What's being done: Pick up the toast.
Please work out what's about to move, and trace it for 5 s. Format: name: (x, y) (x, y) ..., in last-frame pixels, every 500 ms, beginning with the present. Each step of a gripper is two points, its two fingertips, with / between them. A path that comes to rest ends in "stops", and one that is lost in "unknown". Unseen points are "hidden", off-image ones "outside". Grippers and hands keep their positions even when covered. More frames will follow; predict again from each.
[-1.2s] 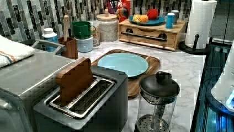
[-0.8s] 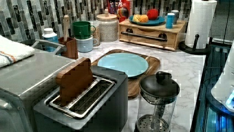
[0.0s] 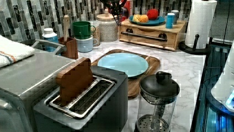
brown toast slice: (75, 81) (75, 81) (75, 81) (75, 81) (75, 81) (75, 81) (75, 81) (75, 81) (75, 81) (74, 81) (72, 78)
black gripper with blue fingers: (118, 25)/(120, 25) (111, 30)/(113, 30) (104, 34)/(107, 34) (89, 35)/(105, 34) (73, 33)/(102, 32) (69, 35)/(99, 35) (62, 48)/(94, 49) (56, 54)/(86, 56) (57, 57)/(83, 60) (64, 68)/(86, 71) (73, 72)/(83, 76)

